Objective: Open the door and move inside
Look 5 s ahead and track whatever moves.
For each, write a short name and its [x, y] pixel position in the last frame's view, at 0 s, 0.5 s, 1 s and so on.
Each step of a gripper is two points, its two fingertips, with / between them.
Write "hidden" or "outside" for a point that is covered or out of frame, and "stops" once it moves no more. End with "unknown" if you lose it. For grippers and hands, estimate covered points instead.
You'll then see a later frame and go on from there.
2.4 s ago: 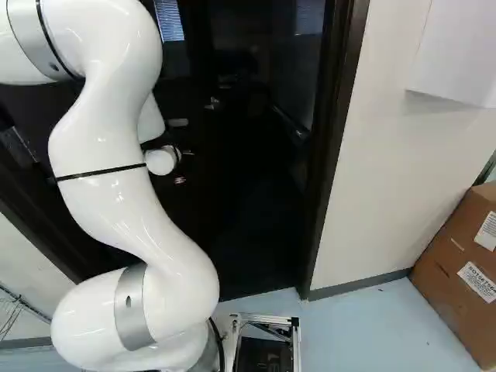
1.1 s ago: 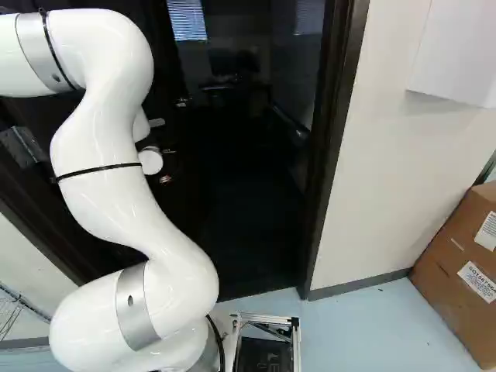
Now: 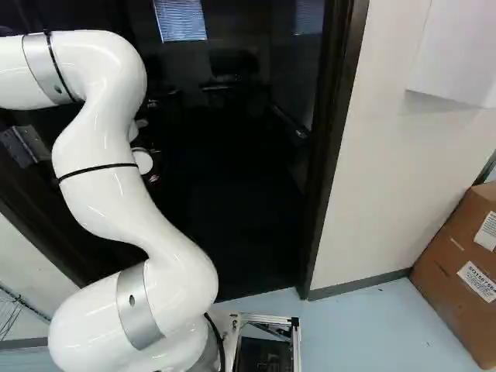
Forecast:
dark brown door: [87, 129] [78, 129] [70, 129] [63, 129] [61, 129] stops
black robot gripper: [164, 142]/[150, 140] [158, 143]/[144, 141] [152, 144]/[139, 142] [147, 145]/[134, 143] [153, 144]/[139, 142] [160, 143]/[146, 141] [169, 142]/[154, 140] [178, 142]/[162, 141] [186, 144]/[168, 142] [195, 145]/[175, 144] [203, 147]/[182, 145]

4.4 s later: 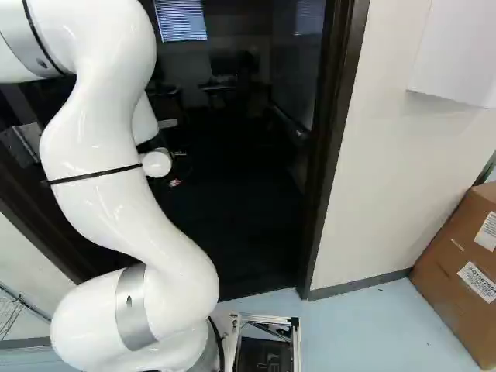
dark brown door: [57, 129] [57, 129] [57, 129] [57, 129] [57, 129] [57, 129] [57, 129] [53, 131] [57, 132] [63, 136] [67, 144]
black robot gripper: [193, 145]/[174, 143] [201, 146]/[180, 145] [210, 148]/[188, 147] [219, 151]/[195, 150] [227, 154]/[201, 152] [233, 157]/[206, 156] stops

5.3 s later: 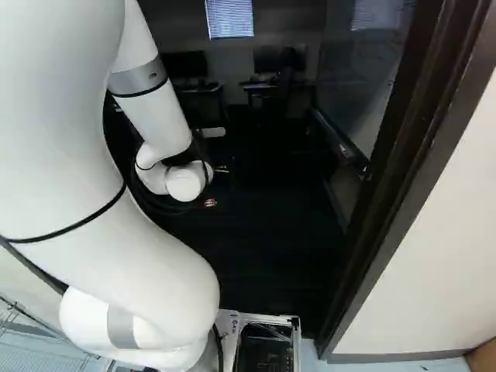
dark brown door: [65, 153] [53, 170] [40, 195] [36, 220] [31, 244] [30, 267] [30, 281] [31, 293] [31, 303] [31, 312] [30, 317]

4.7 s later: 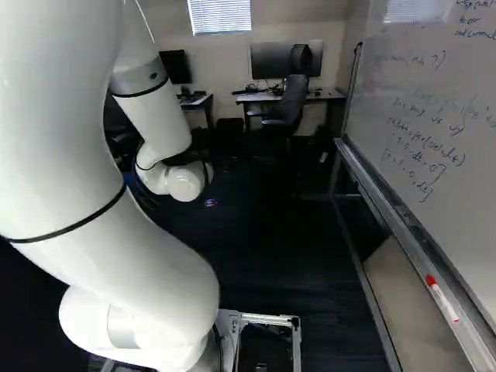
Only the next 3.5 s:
black robot gripper: [234, 158]/[207, 157] [234, 158]/[207, 157] [235, 158]/[208, 157] [237, 160]/[209, 158] [242, 165]/[212, 163] [247, 172]/[215, 171] [249, 175]/[216, 174] [250, 177]/[216, 175]

